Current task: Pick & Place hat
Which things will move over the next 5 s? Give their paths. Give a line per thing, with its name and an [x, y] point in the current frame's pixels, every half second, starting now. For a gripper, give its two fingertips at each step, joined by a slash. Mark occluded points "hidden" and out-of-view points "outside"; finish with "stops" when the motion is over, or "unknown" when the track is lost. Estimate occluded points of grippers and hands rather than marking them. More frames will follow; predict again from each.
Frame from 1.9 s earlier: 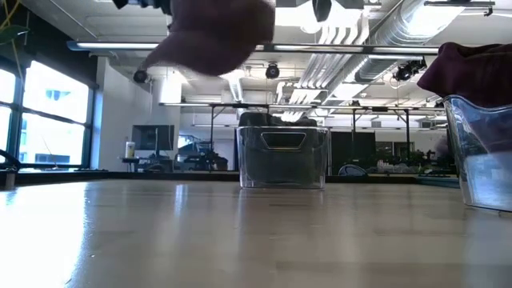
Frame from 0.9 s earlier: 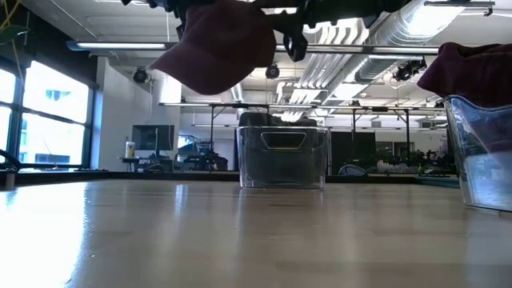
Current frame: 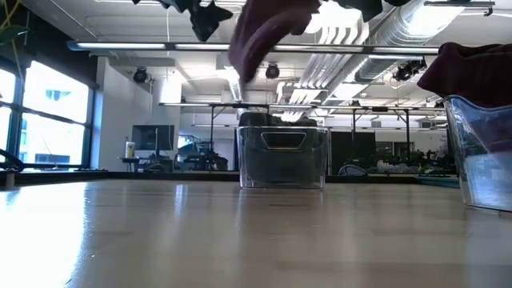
maroon baseball cap: [270, 24] [282, 19] [281, 10] [283, 4] [294, 11] [301, 8] [308, 5] [305, 3] [297, 2] [291, 1] [293, 0]
robot's left gripper: [229, 15]/outside [250, 36]/[241, 8] outside outside outside outside outside outside outside outside outside

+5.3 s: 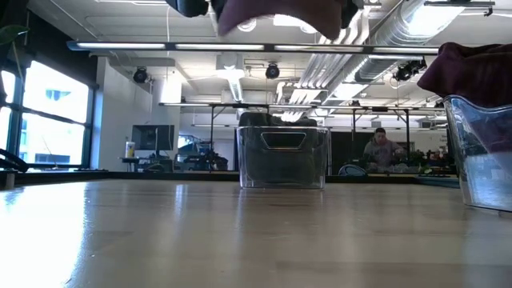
maroon baseball cap: [282, 2] [307, 42] [296, 41] [292, 43] [309, 36] [312, 29] [315, 22] [318, 16] hidden [507, 4] hidden
robot's left gripper: outside outside outside outside outside outside outside outside [260, 27]/[258, 11] [248, 44]/[245, 28] [248, 45]/[246, 30]

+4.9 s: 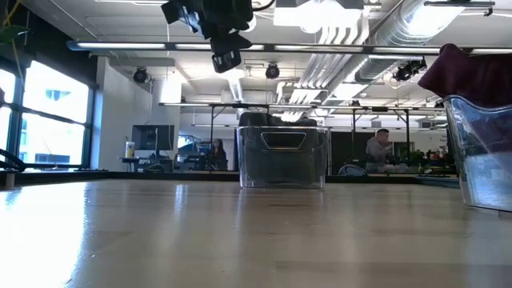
maroon baseball cap: hidden hidden [488, 41] [495, 49] [497, 52] [499, 55] [495, 66] [487, 83] [480, 90] stops
clear plastic bin: [493, 154] [495, 154] [494, 154] [494, 154] [492, 154] [490, 154] [487, 155] [484, 157] [478, 158] stops
crumpled maroon cap: [479, 91] [481, 92] [481, 93] [480, 93] [478, 94] [477, 96] [474, 99] [470, 103] [466, 108] stops
robot's left gripper: [248, 45]/[246, 30] [250, 45]/[248, 30] [250, 43]/[248, 28] [251, 39]/[248, 23] [264, 15]/outside [264, 12]/outside [261, 13]/outside [260, 14]/outside [242, 8]/outside outside [166, 8]/outside
robot's right gripper: outside outside outside outside outside outside outside outside [412, 1]/[412, 1] outside outside

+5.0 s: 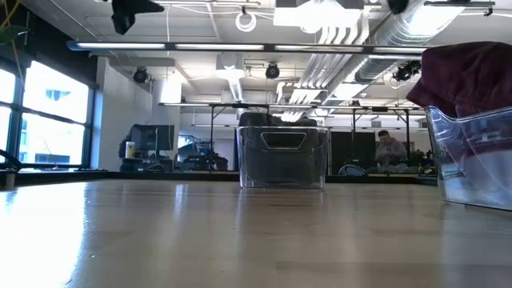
maroon baseball cap: [480, 90] [480, 90] [507, 77] [510, 68] stops
clear plastic bin: [478, 158] [478, 158] [504, 155] [510, 153] stops
crumpled maroon cap: [466, 108] [466, 108] [492, 98] [506, 91] stops
robot's left gripper: [166, 8]/outside [162, 21]/[163, 9] [161, 21]/[163, 8] [161, 20]/[163, 8] [161, 21]/[163, 8] [163, 26]/[165, 15] [159, 31]/[163, 19] [153, 30]/[153, 29] [145, 56]/[145, 56] [141, 58]/[141, 58] [132, 59]/[132, 59]
robot's right gripper: outside [375, 111]/[375, 111] [429, 145]/[429, 145] [458, 123]/[458, 123] [413, 27]/[413, 27] [420, 38]/[420, 38] [409, 75]/[409, 75] stops

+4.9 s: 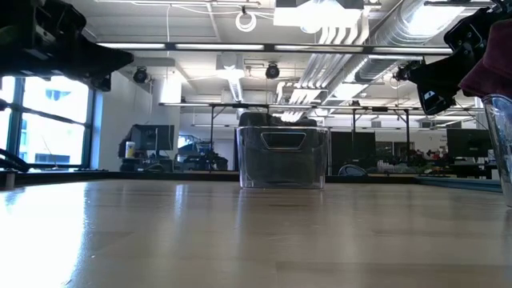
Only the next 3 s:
robot's left gripper: [133, 62]/[133, 62] [130, 74]/[130, 74] [134, 79]/[134, 79] [134, 79]/[134, 79] [129, 75]/[129, 75] [119, 68]/[119, 68] [119, 68]/[119, 68]

